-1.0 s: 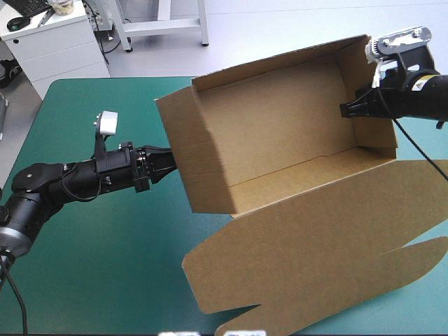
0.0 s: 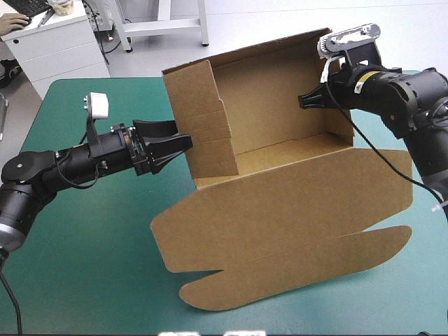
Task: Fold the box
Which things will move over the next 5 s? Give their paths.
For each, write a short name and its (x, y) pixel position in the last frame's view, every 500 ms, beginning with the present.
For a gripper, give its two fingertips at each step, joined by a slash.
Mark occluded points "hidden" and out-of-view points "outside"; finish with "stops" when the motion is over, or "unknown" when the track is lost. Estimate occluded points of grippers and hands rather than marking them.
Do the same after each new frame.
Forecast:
brown cardboard box: (277, 174) (266, 163) (257, 157) (251, 174) (251, 213) (249, 230) (250, 232) (249, 229) (249, 225) stops
left gripper: (192, 141)/(187, 127) (200, 117)/(186, 107) (194, 102)/(183, 98) (186, 111)/(176, 108) (193, 146)/(185, 143) (199, 168)/(190, 165) (205, 179)/(195, 176) (198, 175)/(189, 171) (171, 161)/(162, 157) (140, 175)/(131, 171) (114, 236)/(106, 231)
right gripper: (326, 85)/(333, 83) (319, 80)/(325, 78) (315, 78)/(322, 77) (310, 95)/(317, 94) (301, 133)/(308, 133) (294, 157)/(305, 154) (285, 165)/(310, 157) (281, 161)/(317, 151) (289, 148)/(323, 138) (290, 142)/(324, 133) (281, 151)/(316, 142)

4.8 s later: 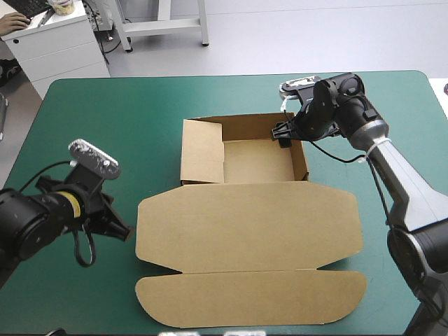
brown cardboard box: (249, 223) (249, 223) (254, 222) (284, 212) (352, 194) (378, 197) stops
left gripper: (115, 214)/(106, 209) (113, 271)/(104, 266) (113, 274)/(105, 269) (113, 274)/(105, 268) (113, 274)/(105, 268) (111, 272)/(104, 266) (111, 272)/(104, 266) (110, 270)/(102, 265) (111, 274)/(104, 268) (114, 279)/(106, 274) (114, 282)/(106, 276)
right gripper: (283, 146)/(318, 138) (279, 158)/(312, 149) (296, 152)/(303, 150) (322, 139)/(328, 138) (409, 138)/(416, 139) (433, 146)/(447, 150) (439, 122)/(447, 128) (435, 99)/(446, 103) (391, 130)/(421, 129) (345, 210)/(370, 206) (339, 264)/(360, 258)

